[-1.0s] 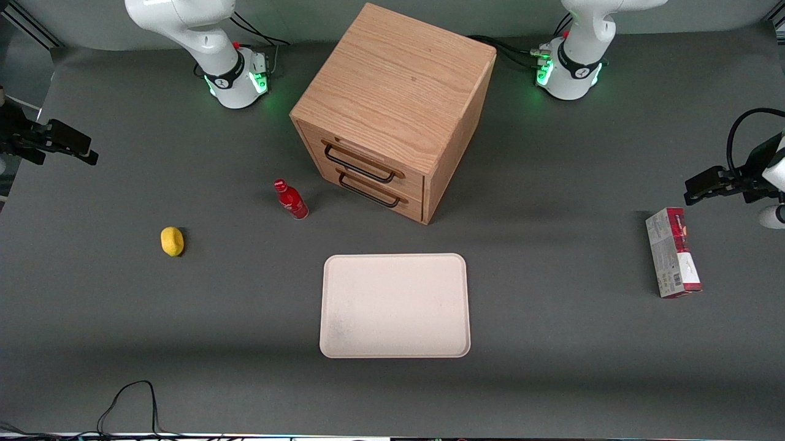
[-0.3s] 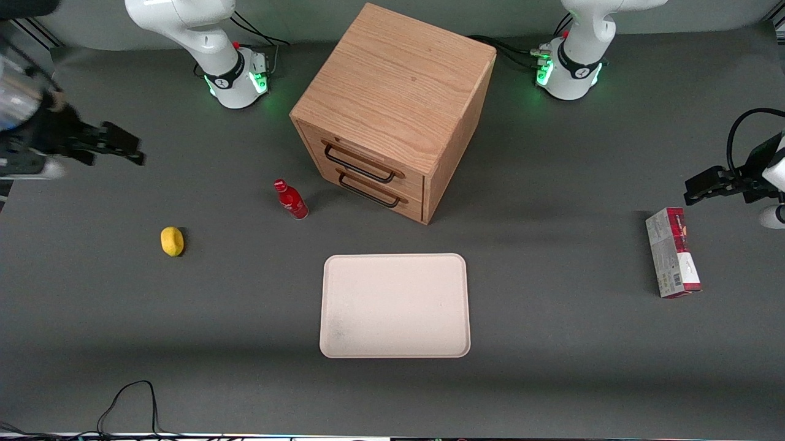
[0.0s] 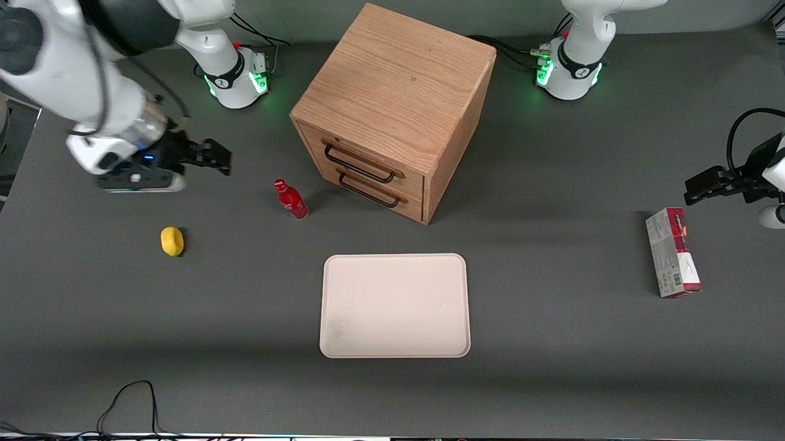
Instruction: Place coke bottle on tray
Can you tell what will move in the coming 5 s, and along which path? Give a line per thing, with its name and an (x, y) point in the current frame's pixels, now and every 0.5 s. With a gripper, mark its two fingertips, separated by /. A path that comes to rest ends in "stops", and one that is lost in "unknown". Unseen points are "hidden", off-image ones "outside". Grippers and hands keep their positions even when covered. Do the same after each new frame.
red coke bottle: (292, 200) (292, 200) (292, 200) (292, 200) (292, 200) (276, 202) (240, 206) (221, 219) (269, 267) (309, 306) (332, 328)
gripper: (182, 172)/(225, 171) (244, 181)/(280, 179) (260, 189)/(294, 187) (265, 192)/(298, 191) (274, 192)/(293, 191) (275, 197)/(287, 196) (213, 191)/(228, 192) (180, 204)/(197, 206) (253, 260)/(270, 261) (292, 297)/(308, 298) (317, 319)/(332, 319)

